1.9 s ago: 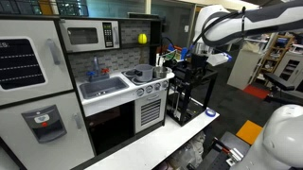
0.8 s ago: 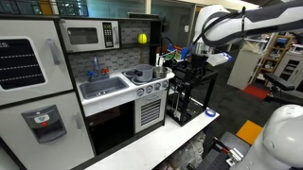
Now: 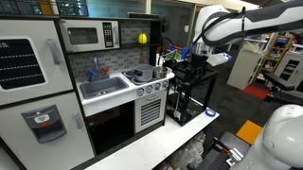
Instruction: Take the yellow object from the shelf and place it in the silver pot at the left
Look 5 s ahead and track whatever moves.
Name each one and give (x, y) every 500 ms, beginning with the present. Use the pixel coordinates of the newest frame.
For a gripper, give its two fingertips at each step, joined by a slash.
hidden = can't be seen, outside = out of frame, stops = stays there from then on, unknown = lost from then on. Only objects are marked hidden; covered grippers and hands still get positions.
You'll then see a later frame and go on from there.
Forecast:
gripper: (198, 83)/(188, 88) (196, 80)/(187, 85) (190, 64)/(180, 69) (175, 48)/(165, 53) (165, 40)/(155, 44) (161, 35)/(150, 39) (160, 35)/(149, 39) (159, 35)/(148, 40) (159, 31)/(149, 37) (158, 33)/(148, 38) (154, 34)/(143, 39)

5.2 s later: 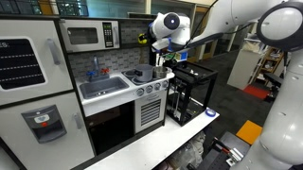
yellow ball: (143, 39) (143, 39) (143, 39) (143, 39) (142, 39) (142, 39) (142, 38) (142, 38) (142, 39) (141, 42) (145, 68)
gripper: (152, 35)/(141, 39) (150, 34)/(139, 38) (149, 34)/(138, 38) (148, 36)/(137, 38) (147, 36)/(137, 39) (145, 35)/(137, 37) (144, 35)/(137, 36) (144, 34)/(137, 36) (145, 34)/(138, 35) (143, 36)/(136, 37) (141, 36)/(134, 37)

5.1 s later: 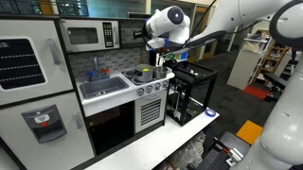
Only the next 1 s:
gripper: (141, 36)/(134, 37) (141, 37)/(134, 39) (140, 61)/(133, 62)

